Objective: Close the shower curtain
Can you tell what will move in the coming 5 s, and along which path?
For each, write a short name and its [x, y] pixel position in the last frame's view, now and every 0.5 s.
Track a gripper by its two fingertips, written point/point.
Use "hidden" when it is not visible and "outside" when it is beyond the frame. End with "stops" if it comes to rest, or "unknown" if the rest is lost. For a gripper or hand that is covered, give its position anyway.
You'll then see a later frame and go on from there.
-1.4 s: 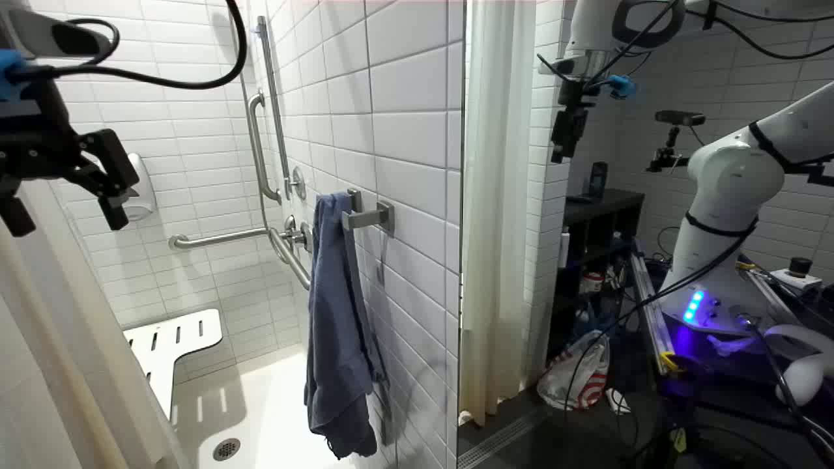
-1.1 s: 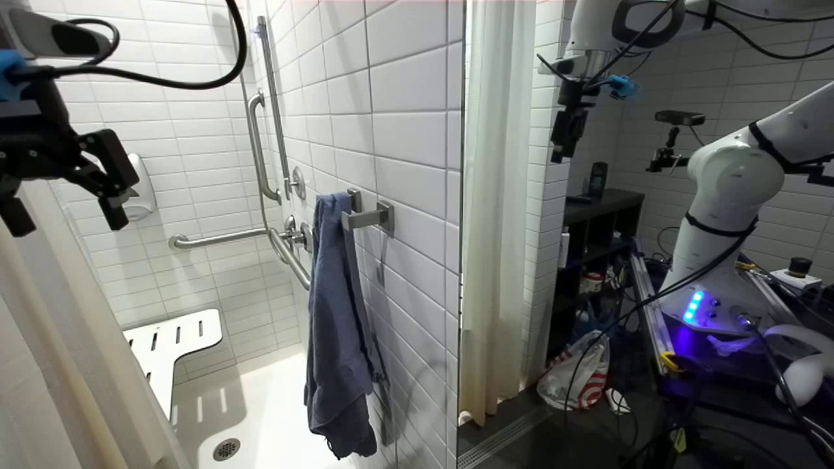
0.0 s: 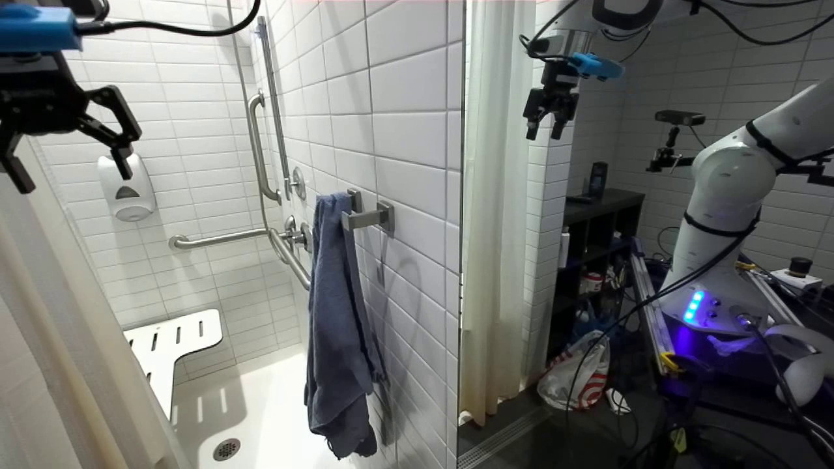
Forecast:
white shower curtain: [63, 336] [63, 336] [63, 336] [63, 336] [63, 336] [63, 336] [63, 336] [63, 336] [63, 335] [63, 334] [70, 311]
gripper: [127, 181]/[35, 193] [122, 148]/[43, 157] [124, 146]/[48, 155] [129, 137]/[59, 147] [119, 129]/[66, 138] [99, 121]/[63, 132] [56, 112]/[27, 122] [20, 107]/outside [21, 117]/[1, 125] [13, 129]/outside [26, 142]/[17, 145]

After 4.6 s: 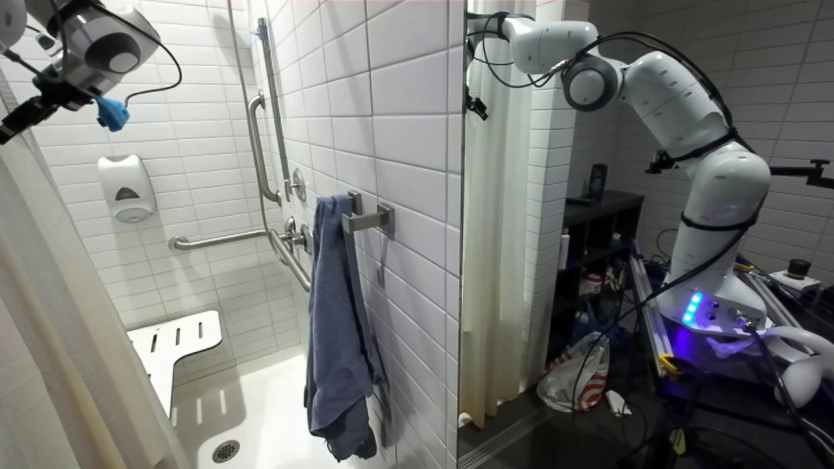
white shower curtain: [63, 334] [72, 306] [81, 278] [88, 267] [101, 256] [113, 253] [122, 252] [132, 251] [141, 249] [114, 254] [89, 252]
gripper: [10, 132]/outside [40, 144]/[33, 146] [103, 140]/[103, 140] [137, 139]/[137, 139] [171, 135]/[171, 135] [198, 128]/[197, 128] [212, 122]/[211, 122] [227, 114]/[226, 114] [241, 100]/[240, 101] [236, 106]/[223, 108] [234, 98]/[197, 101]

